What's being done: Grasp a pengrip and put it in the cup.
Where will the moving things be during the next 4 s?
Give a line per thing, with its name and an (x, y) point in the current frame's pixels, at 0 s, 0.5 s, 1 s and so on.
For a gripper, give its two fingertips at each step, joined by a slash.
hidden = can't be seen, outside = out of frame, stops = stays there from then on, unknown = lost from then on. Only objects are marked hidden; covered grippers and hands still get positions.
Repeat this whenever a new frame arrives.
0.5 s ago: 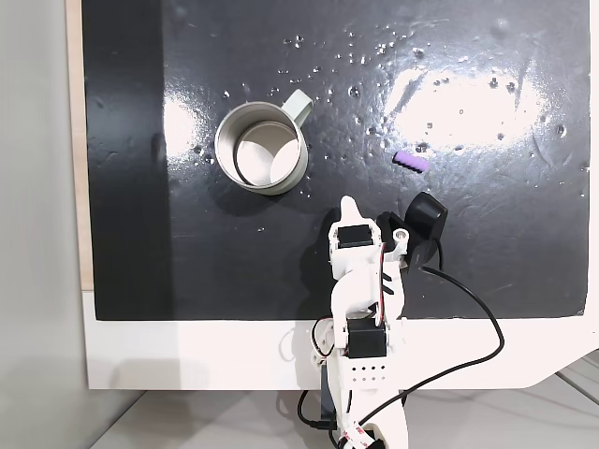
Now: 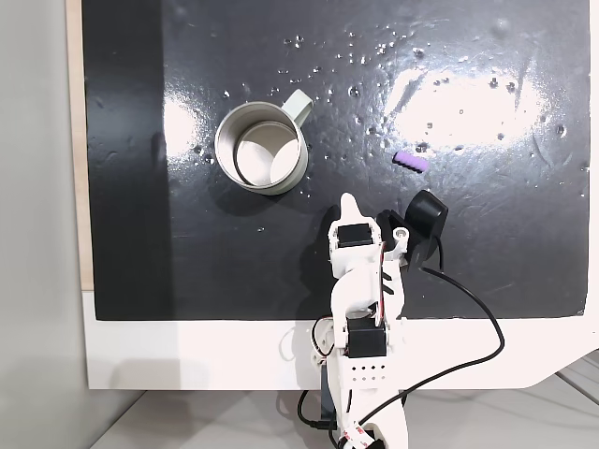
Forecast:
purple pen grip: (411, 162) (411, 162) (411, 162) hidden hidden hidden (405, 166) (363, 168) (318, 163)
gripper: (356, 196)/(356, 196) (356, 190)/(356, 190) (373, 164)/(373, 163) (386, 162)/(392, 141) (398, 180)/(407, 150) (416, 183)/(424, 152) (420, 182)/(421, 178) (386, 168)/(386, 167) (314, 133)/(313, 131)

